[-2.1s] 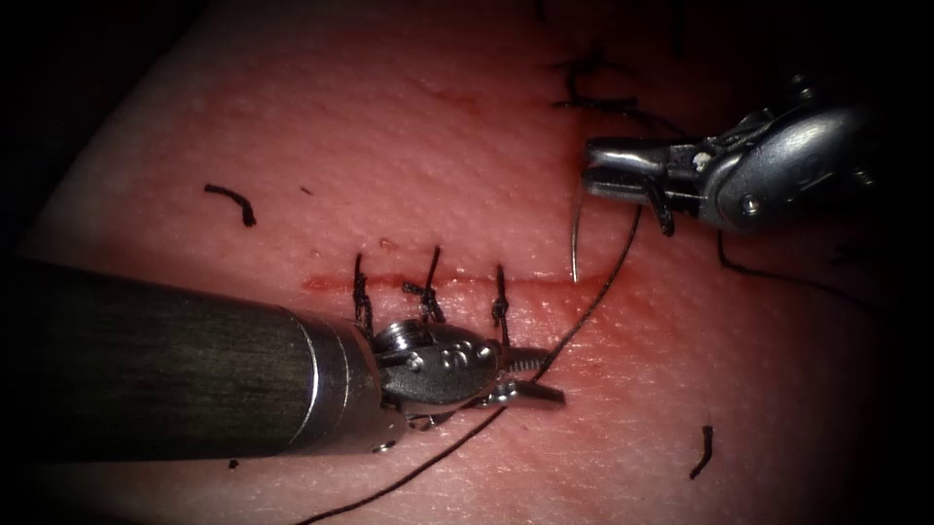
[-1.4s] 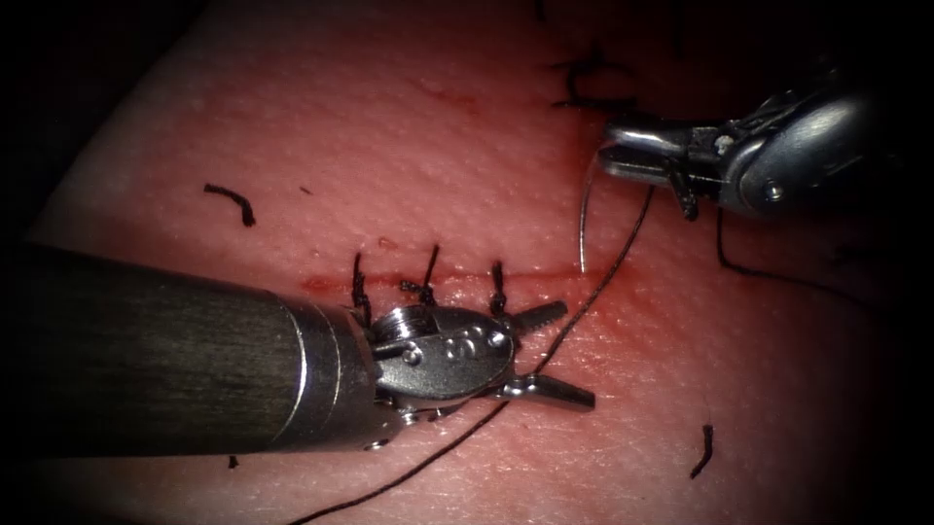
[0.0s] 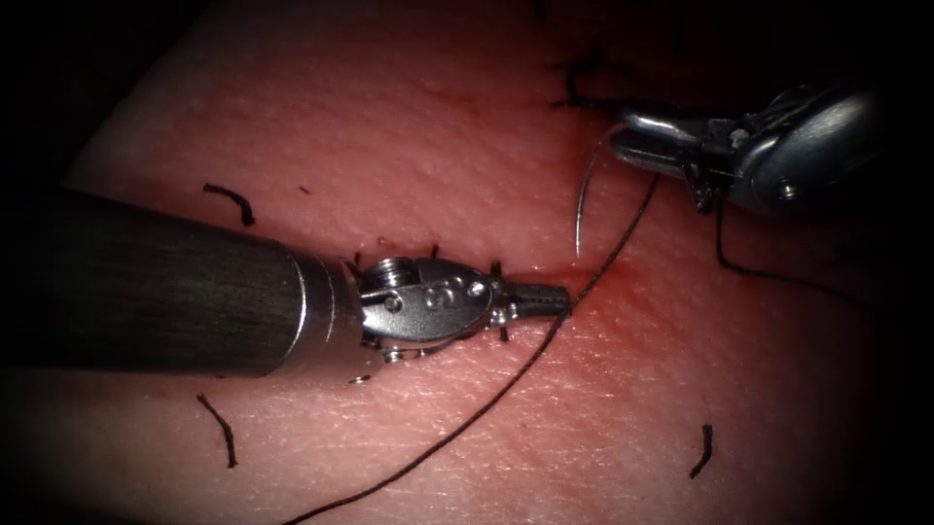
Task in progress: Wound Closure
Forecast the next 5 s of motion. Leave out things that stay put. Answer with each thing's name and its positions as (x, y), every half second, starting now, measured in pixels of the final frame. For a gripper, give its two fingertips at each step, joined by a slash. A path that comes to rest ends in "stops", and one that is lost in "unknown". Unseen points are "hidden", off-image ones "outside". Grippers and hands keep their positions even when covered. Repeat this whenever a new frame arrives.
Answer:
curved suture needle: (622, 175) (611, 182) (600, 190) (590, 221) (582, 269) (578, 307) (594, 303) (604, 290) (599, 270) (578, 245) (561, 237)
black suture thread: (528, 366) (521, 372) (514, 377) (507, 384) (501, 391) (500, 396) (520, 391) (539, 395) (551, 388) (549, 374) (545, 362)
left gripper: (568, 296)/(569, 308) (564, 314)/(566, 326) (560, 332)/(562, 344) (559, 342)/(560, 354) (559, 346)/(560, 358) (559, 344)/(561, 357) (559, 319)/(562, 334) (561, 341)/(564, 354) (566, 352)/(568, 364) (562, 362)/(564, 374) (557, 375)/(559, 387)
right gripper: (620, 115)/(611, 144) (606, 133)/(597, 162) (591, 150)/(582, 180) (576, 193)/(567, 220) (560, 251)/(551, 274) (551, 296)/(543, 317) (572, 287)/(563, 311) (585, 268)/(575, 294) (579, 238)/(571, 265) (553, 200)/(549, 232) (535, 181)/(532, 223)

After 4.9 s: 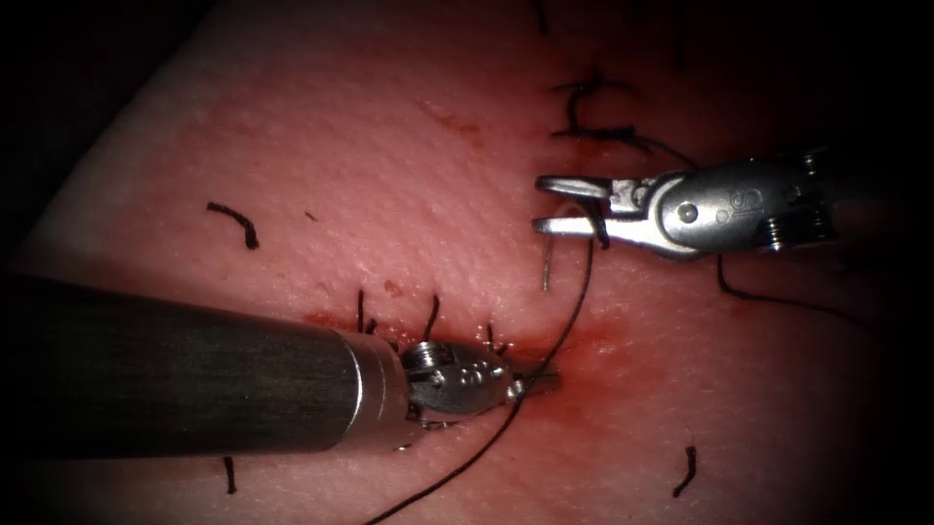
curved suture needle: (563, 238) (550, 236) (537, 239) (528, 254) (518, 270) (513, 295) (523, 295) (542, 289) stops
black suture thread: (546, 363) (543, 357) (525, 347) (530, 344) (536, 341) (529, 347) (534, 348) (526, 351) (527, 349) (528, 345) (527, 341)
right gripper: (537, 182)/(534, 225) (525, 174)/(525, 216) (505, 160)/(505, 197) (498, 198)/(502, 226) (492, 235)/(499, 255) (495, 287)/(501, 303) (507, 278)/(514, 302) (509, 239)/(527, 300) (502, 211)/(521, 275) (489, 206)/(495, 239) (498, 197)/(501, 225)

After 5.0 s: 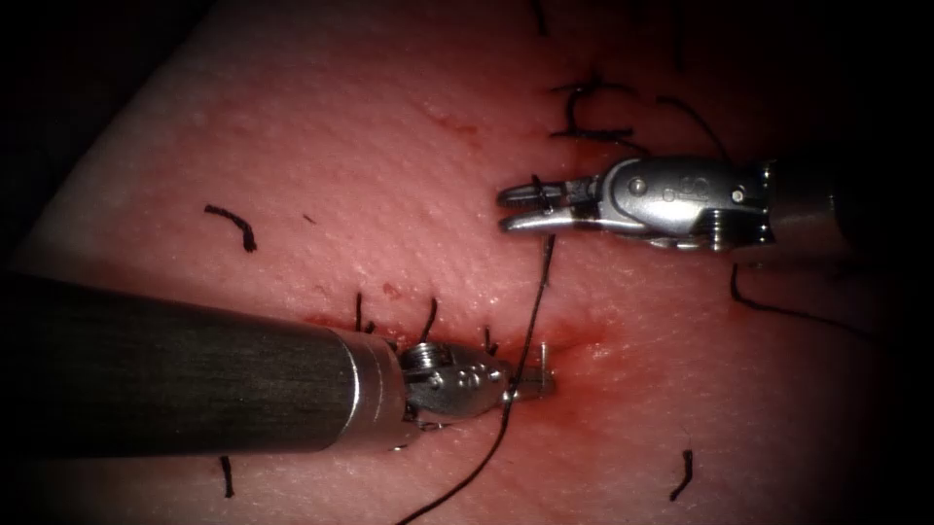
curved suture needle: (546, 286) (531, 283) (539, 330) (553, 335) (552, 321) (542, 313) (548, 300) (551, 290) (553, 286) (548, 280) (540, 281)
black suture thread: (527, 341) (528, 337) (531, 363) (541, 367) (531, 365) (528, 358) (531, 355) (537, 354) (548, 353) (553, 351) (545, 346)
left gripper: (552, 373)/(555, 389) (552, 378)/(555, 394) (555, 381)/(556, 400) (562, 376)/(563, 398) (555, 379)/(556, 400) (545, 378)/(548, 408) (542, 363)/(550, 420) (556, 341)/(562, 428) (580, 321)/(582, 418) (596, 342)/(595, 388) (591, 346)/(593, 378)
right gripper: (498, 197)/(501, 225) (473, 203)/(476, 227) (485, 274)/(487, 295) (498, 280)/(505, 300) (558, 234)/(584, 287) (612, 204)/(647, 263) (608, 222)/(639, 282) (603, 231)/(634, 293) (603, 234)/(634, 297) (603, 239)/(633, 303) (599, 253)/(631, 318)

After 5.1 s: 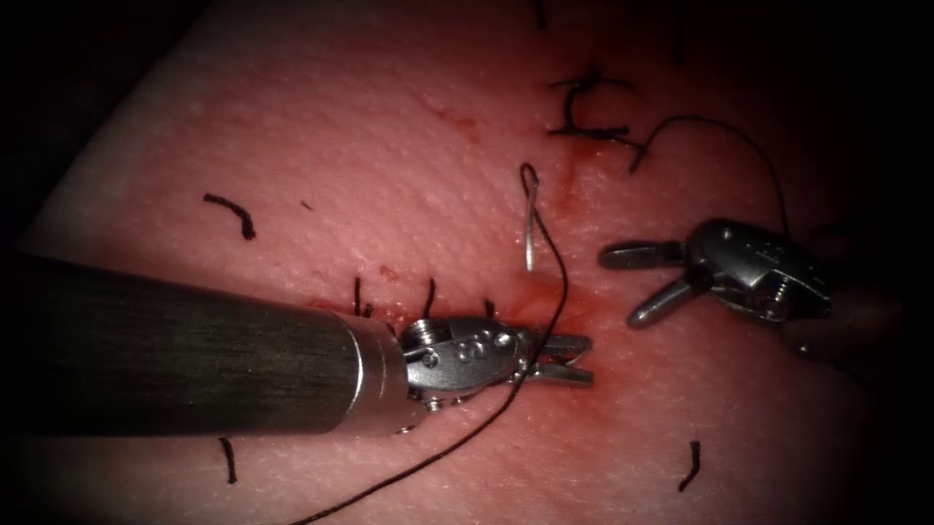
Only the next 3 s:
curved suture needle: (539, 281) (549, 299) (530, 288) (512, 277) (493, 265) (448, 146) (403, 27)
black suture thread: (543, 346) (541, 357) (517, 345) (492, 333) (467, 321) (510, 255) (553, 188)
left gripper: (590, 344)/(593, 378) (601, 376)/(603, 407) (582, 379)/(581, 415) (562, 382)/(560, 422) (543, 385)/(539, 430) (479, 210)/(479, 235) (414, 35)/(420, 39)
right gripper: (598, 257)/(630, 321) (595, 273)/(628, 340) (591, 277)/(621, 343) (586, 281)/(615, 346) (581, 286)/(609, 349) (578, 290)/(604, 353) (574, 295)/(599, 357)

